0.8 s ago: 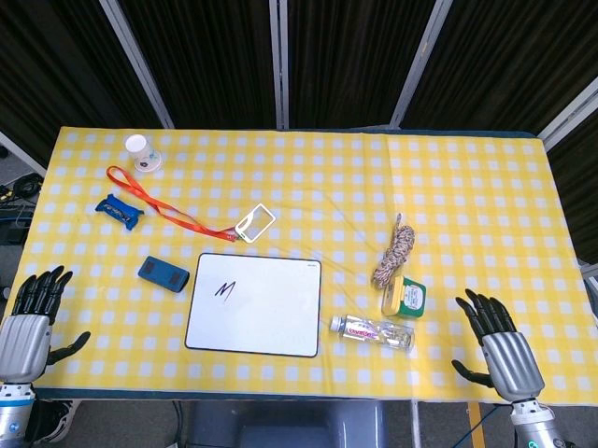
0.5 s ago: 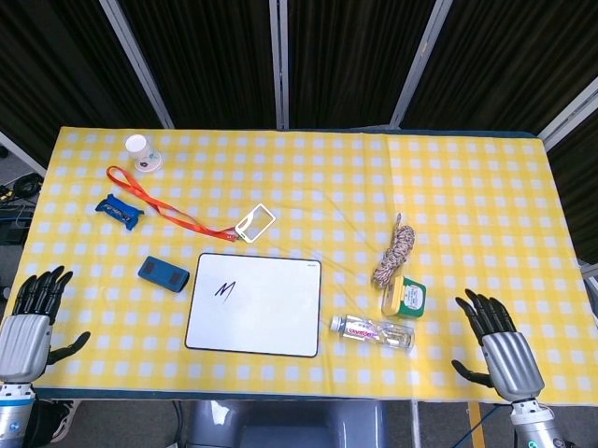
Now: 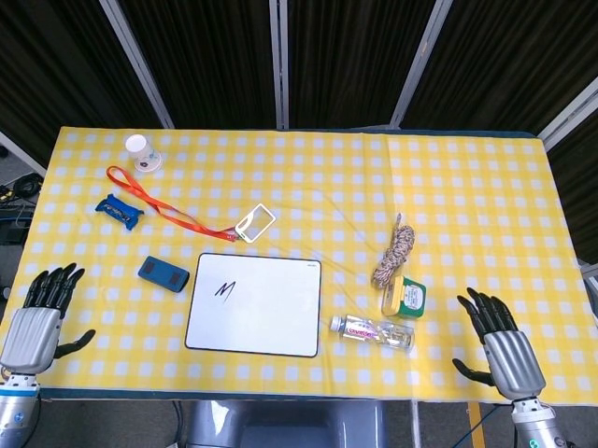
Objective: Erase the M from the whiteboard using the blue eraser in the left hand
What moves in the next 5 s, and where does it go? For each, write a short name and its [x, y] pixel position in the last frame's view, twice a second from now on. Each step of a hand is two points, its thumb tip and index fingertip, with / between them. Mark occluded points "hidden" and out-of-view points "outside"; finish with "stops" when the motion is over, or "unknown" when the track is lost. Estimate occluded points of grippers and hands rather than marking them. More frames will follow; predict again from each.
blue eraser: [163, 274] [163, 274] [163, 274] [163, 274] [164, 274] [175, 270] [205, 276] [244, 297] [253, 303] [217, 285] [221, 288]
left robot hand: [93, 331]/[83, 270] [119, 313]/[126, 262] [145, 296]/[164, 256] [159, 292]/[178, 257] [166, 289]/[181, 259] [178, 284]/[189, 257] [208, 291]/[218, 264] [246, 311]/[259, 285] [254, 317]/[267, 291] [221, 299]/[231, 273] [225, 302]/[235, 276]

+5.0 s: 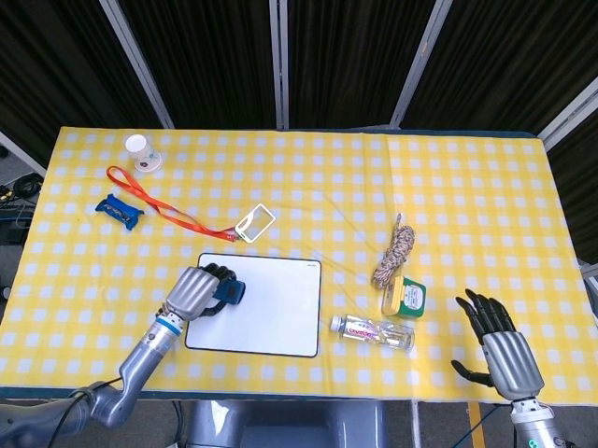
blue eraser: [221, 288] [240, 297] [244, 294] [241, 286] [265, 295] [256, 287] [256, 286] [256, 288] [249, 301] [215, 293] [162, 264]
left robot hand: [225, 302]/[235, 276] [243, 310]/[255, 284] [247, 307]/[258, 282] [244, 299]/[256, 274] [268, 308]/[279, 282] [260, 301]/[271, 275] [260, 299]/[271, 274] [260, 301]/[271, 277] [251, 315]/[263, 291] [219, 307]/[229, 283] [167, 279]/[175, 254]

